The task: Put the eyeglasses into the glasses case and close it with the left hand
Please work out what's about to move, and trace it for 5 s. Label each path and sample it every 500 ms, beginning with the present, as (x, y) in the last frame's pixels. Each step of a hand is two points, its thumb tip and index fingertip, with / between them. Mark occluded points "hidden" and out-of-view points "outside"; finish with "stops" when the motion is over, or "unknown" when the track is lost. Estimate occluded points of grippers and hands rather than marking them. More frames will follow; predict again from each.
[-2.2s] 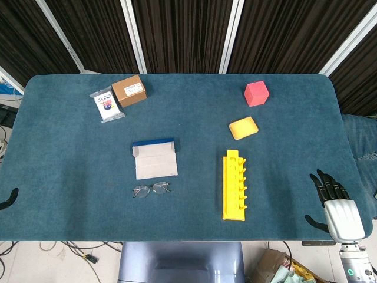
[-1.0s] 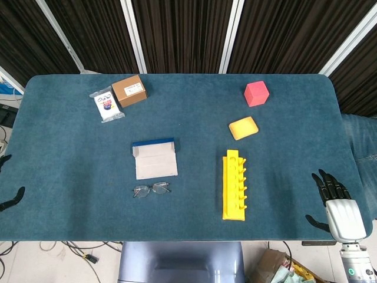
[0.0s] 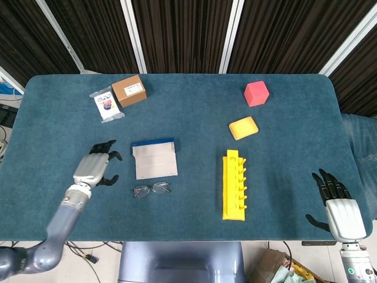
thin-framed eyeglasses: (151, 189) (151, 189) (151, 189) (151, 189) (151, 189) (151, 189) (150, 189) (150, 185) (149, 176) (150, 160) (154, 154)
left robot hand: (117, 176)/(121, 159) (138, 185)/(140, 170) (144, 188)/(145, 177) (147, 189)/(148, 181) (150, 189)/(150, 186) (150, 189)/(150, 187) (148, 189)/(149, 187) (148, 186)/(148, 184) (148, 176)/(149, 173) (149, 161)/(150, 157) (152, 155)/(153, 152)

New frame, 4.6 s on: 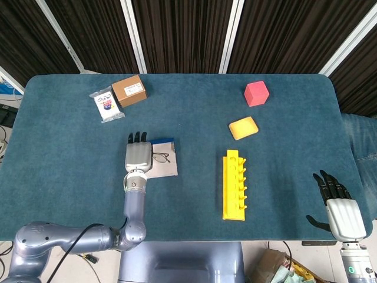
left robot hand: (149, 157)/(150, 154) (153, 154)/(154, 151) (153, 156)/(154, 153) (154, 156)/(154, 153) (158, 157)/(158, 142) (155, 175)/(160, 147) (151, 182)/(156, 157) (150, 180)/(155, 156) (149, 179)/(154, 155) stops

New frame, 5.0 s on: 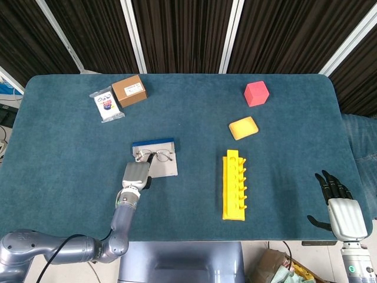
thin-framed eyeglasses: (154, 155) (154, 152) (153, 150) (153, 150) (153, 150) (153, 150) (152, 149) stops
left robot hand: (150, 177)/(154, 153) (149, 173)/(151, 150) (148, 169)/(151, 146) (149, 171)/(152, 147) (149, 172)/(152, 149) (149, 172)/(152, 148) (147, 170)/(150, 147) (147, 168)/(149, 145) (149, 169)/(151, 145) (151, 176)/(156, 150) (151, 188)/(156, 157)

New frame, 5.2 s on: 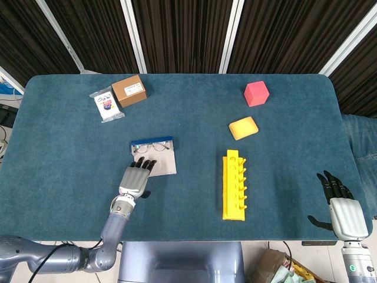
blue glasses case with grey lining: (154, 157) (154, 157) (154, 157) (154, 156) (154, 154) (154, 150) (154, 146) stops
left robot hand: (150, 192)/(156, 160) (150, 185)/(157, 156) (148, 180)/(155, 154) (148, 177)/(155, 155) (148, 175)/(155, 153) (147, 170)/(154, 153) (147, 164)/(152, 145) (147, 160)/(151, 143) (149, 163)/(153, 147) (147, 161)/(150, 146) (145, 159)/(148, 145)

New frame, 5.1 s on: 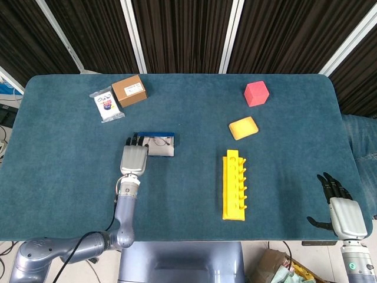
left robot hand: (144, 159)/(147, 145) (143, 158)/(146, 144) (142, 157)/(145, 144) (141, 157)/(144, 144) (141, 157)/(143, 143) (140, 157)/(142, 143) (140, 157)/(143, 144) (140, 157)/(142, 145) (139, 156)/(141, 143) (137, 150)/(140, 136) (136, 148)/(138, 134)

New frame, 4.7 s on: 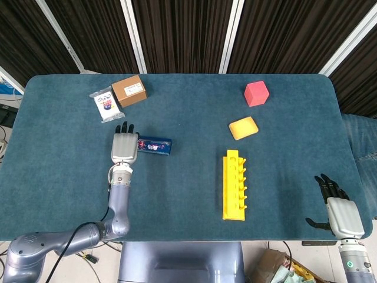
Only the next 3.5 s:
left robot hand: (136, 148)/(138, 134) (137, 147)/(138, 134) (137, 146)/(138, 132) (138, 145)/(140, 130) (139, 144)/(141, 129) (139, 142)/(140, 121) (137, 140)/(141, 111) (129, 139)/(134, 111)

